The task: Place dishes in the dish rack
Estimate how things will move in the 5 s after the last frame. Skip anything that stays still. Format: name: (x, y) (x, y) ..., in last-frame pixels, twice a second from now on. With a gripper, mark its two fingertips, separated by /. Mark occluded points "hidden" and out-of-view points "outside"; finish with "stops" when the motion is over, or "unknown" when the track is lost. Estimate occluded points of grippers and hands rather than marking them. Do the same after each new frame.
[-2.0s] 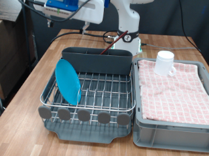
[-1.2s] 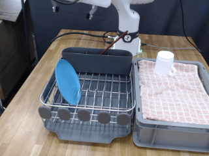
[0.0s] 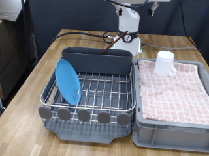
gripper: (121, 15)/(147, 15) (148, 15)/(173, 15) (177, 16)/(199, 17) (184, 21)/(206, 20) (178, 29)/(197, 27) (175, 39)/(193, 36) (181, 46)/(197, 42) (185, 58)/(201, 54) (182, 65)/(197, 61) (176, 69)/(190, 64) (170, 70)/(183, 65)

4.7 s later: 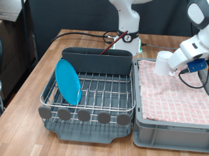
white mug: (165, 64) (165, 64) (165, 64) (165, 64) (166, 62) (170, 56) (174, 51) (173, 52) (167, 56) (156, 65) (148, 73)
gripper: (173, 69)/(187, 65) (169, 70)/(182, 65) (168, 71)/(181, 66) (170, 70)/(176, 68) (173, 68)/(174, 68) (176, 62)/(178, 61) (181, 55)/(183, 55) (181, 56)/(182, 56) (172, 60)/(174, 60) (159, 68)/(162, 68) (153, 78)/(156, 78)

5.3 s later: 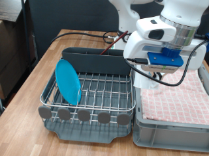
white mug: (147, 75) (137, 84) (129, 97) (126, 105) (123, 113) (122, 117) (121, 119) (123, 126) stops
gripper: (152, 79)/(155, 79) (142, 87)/(145, 87) (134, 100)/(136, 101) (132, 110)/(135, 110) (128, 117)/(131, 117) (124, 121)/(126, 121) (123, 121)/(131, 122) (115, 121)/(140, 121) (115, 113)/(143, 112) (118, 105)/(147, 104) (128, 92)/(158, 92)

